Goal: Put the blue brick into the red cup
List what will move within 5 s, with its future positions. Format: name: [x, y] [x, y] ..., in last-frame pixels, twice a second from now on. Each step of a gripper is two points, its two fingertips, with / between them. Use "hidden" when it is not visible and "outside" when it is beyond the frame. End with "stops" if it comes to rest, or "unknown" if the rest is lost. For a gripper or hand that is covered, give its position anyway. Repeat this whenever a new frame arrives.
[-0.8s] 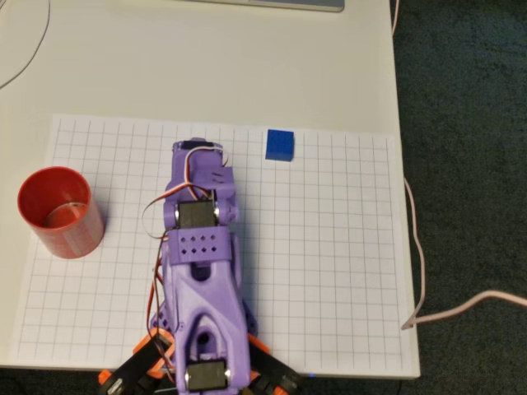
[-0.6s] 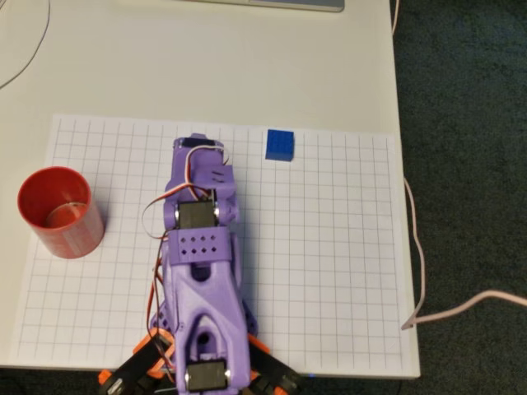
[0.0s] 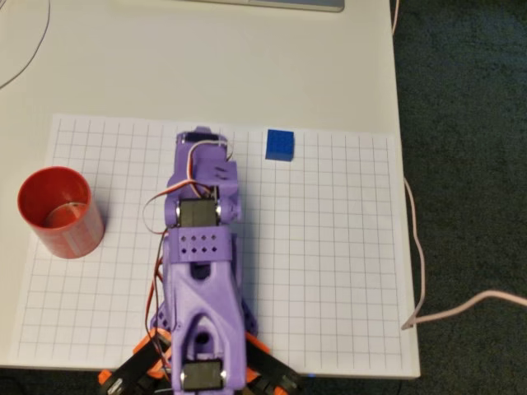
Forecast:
blue brick: [280, 145] [280, 145] [280, 145] [280, 145] [280, 145] [280, 145] [279, 149] [278, 156] hidden hidden hidden
gripper: [202, 130]/[202, 130] [238, 94]/[238, 94] [281, 97]/[281, 97] [278, 136]/[278, 136] [268, 143]/[272, 104] [272, 165]/[278, 123] [273, 164]/[279, 120] [274, 163]/[276, 146] [274, 161]/[277, 144] [304, 47]/[308, 24] outside

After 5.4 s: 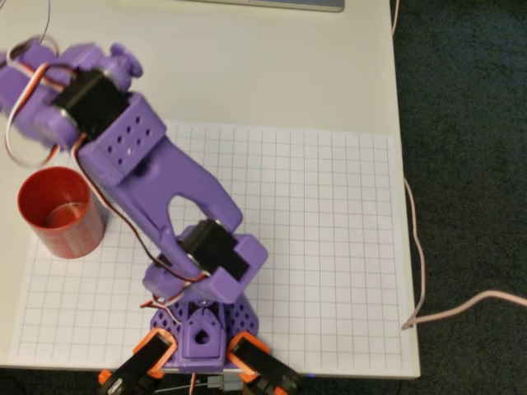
gripper: [8, 107]/outside [21, 195]/[5, 169] [46, 210]/[32, 185] [54, 210]/[2, 122] [53, 206]/[48, 199] [106, 98]/[106, 98] [221, 33]/[221, 33] [219, 85]/[219, 85] [213, 165]/[213, 165] stops

